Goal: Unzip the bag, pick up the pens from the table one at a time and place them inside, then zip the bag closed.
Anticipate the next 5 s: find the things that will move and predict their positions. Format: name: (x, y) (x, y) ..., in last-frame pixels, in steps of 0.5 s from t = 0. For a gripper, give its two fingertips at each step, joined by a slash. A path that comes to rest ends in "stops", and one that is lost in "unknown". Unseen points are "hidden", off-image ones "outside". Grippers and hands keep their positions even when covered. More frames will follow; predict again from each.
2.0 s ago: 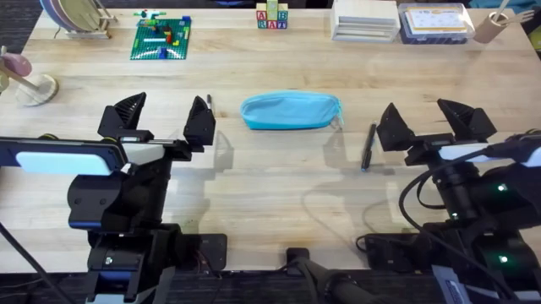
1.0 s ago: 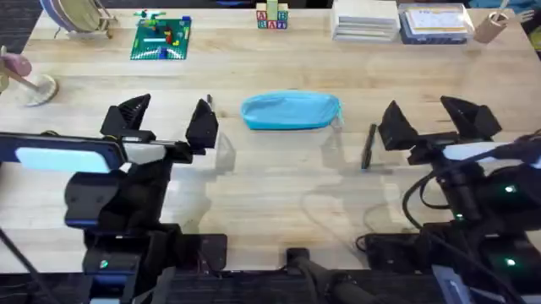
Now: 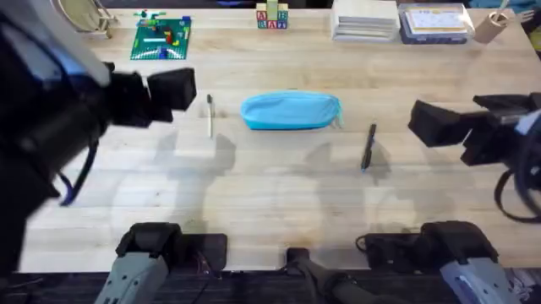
robot's left gripper: (115, 64)/(177, 69) (133, 70)/(187, 74) (145, 83)/(194, 87) (145, 83)/(194, 87) (152, 78)/(199, 89) (185, 63)/(222, 91) (191, 59)/(224, 93) (217, 62)/(234, 99) (238, 62)/(245, 99) (244, 65)/(250, 97) (244, 76)/(250, 105)
robot's right gripper: (422, 98)/(478, 94) (410, 98)/(462, 95) (400, 100)/(447, 98) stops

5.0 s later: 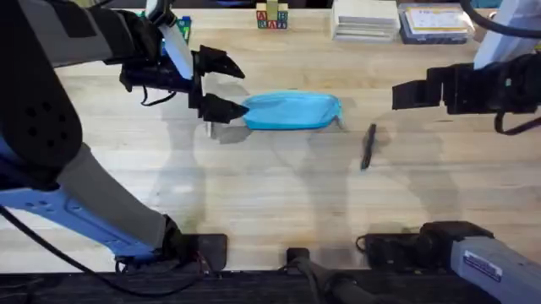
robot's left gripper: (244, 76)/(250, 105) (252, 85)/(255, 115) (252, 88)/(255, 113) (253, 100)/(253, 100) stops
robot's right gripper: (400, 100)/(447, 98) (400, 100)/(447, 98) (400, 100)/(447, 98) (400, 100)/(447, 98) (398, 102)/(446, 100) (385, 105)/(424, 99) (372, 101)/(397, 99) (361, 108)/(380, 105) (344, 106)/(360, 102) (333, 107)/(348, 101) (332, 109)/(347, 104)

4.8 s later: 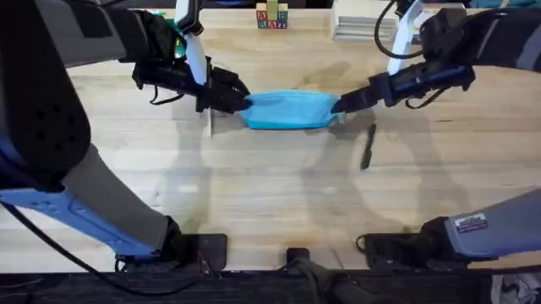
robot's right gripper: (332, 109)/(347, 104) (330, 111)/(344, 107) (328, 111)/(340, 107) (331, 110)/(337, 108) (335, 109)/(335, 109) (337, 110)/(337, 110) (350, 106)/(350, 106) (349, 106)/(349, 106) (348, 99)/(348, 99) (342, 93)/(343, 93) (336, 86)/(336, 86)

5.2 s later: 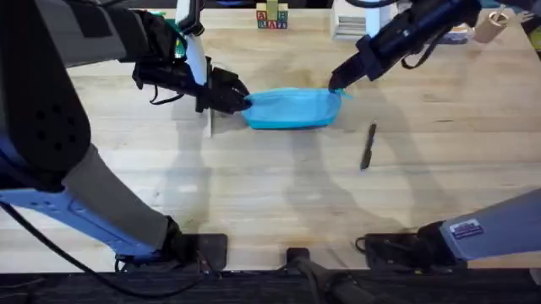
robot's left gripper: (253, 100)/(253, 100) (253, 100)/(253, 100) (252, 100)/(252, 100) (252, 100)/(252, 100) (252, 100)/(252, 100) (252, 100)/(252, 100) (252, 100)/(252, 100) (252, 100)/(252, 100) (252, 100)/(252, 100) (250, 86)/(254, 115) (236, 75)/(242, 109)
robot's right gripper: (330, 88)/(330, 88) (309, 88)/(309, 88) (288, 92)/(288, 92) (260, 94)/(260, 94) (245, 97)/(245, 97) (245, 97)/(245, 97) (239, 104)/(245, 92) (243, 118)/(256, 90) (275, 92)/(292, 63) (325, 76)/(347, 47) (335, 73)/(358, 44)

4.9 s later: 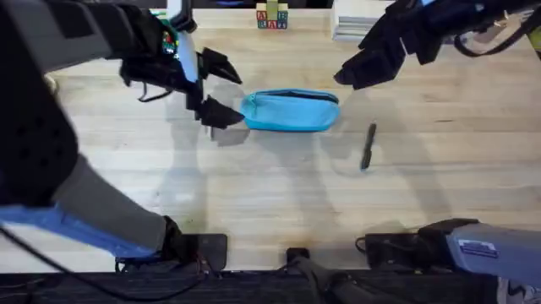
robot's left gripper: (242, 82)/(246, 113) (217, 64)/(228, 105) (190, 67)/(218, 106) (185, 69)/(216, 108) stops
robot's right gripper: (334, 73)/(358, 43) (350, 69)/(350, 69) (368, 83)/(368, 83) (355, 95)/(355, 95) (343, 97)/(343, 97) (340, 96)/(340, 95) (337, 96)/(337, 96) (324, 105)/(324, 105) (312, 117)/(312, 92) (311, 118)/(312, 89) (321, 83)/(343, 56)

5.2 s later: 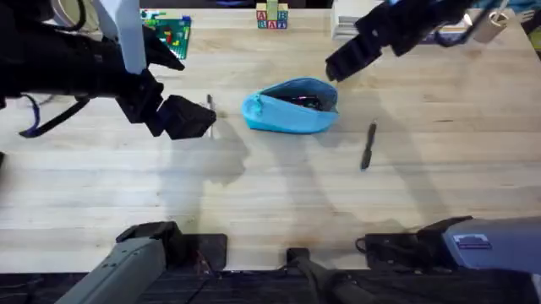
black pen: (369, 147) (369, 147) (369, 147) (369, 147) (369, 147) (369, 147) (369, 147) (368, 143) (367, 134) (376, 98) (375, 79)
robot's right gripper: (329, 74)/(361, 53) (407, 82)/(470, 84) (428, 107)/(496, 126) (390, 130)/(440, 151) (374, 129)/(415, 150) (366, 130)/(404, 146) (356, 134)/(388, 147) (370, 138)/(370, 138) (370, 137)/(370, 137) (384, 82)/(384, 82) (366, 65)/(366, 65)

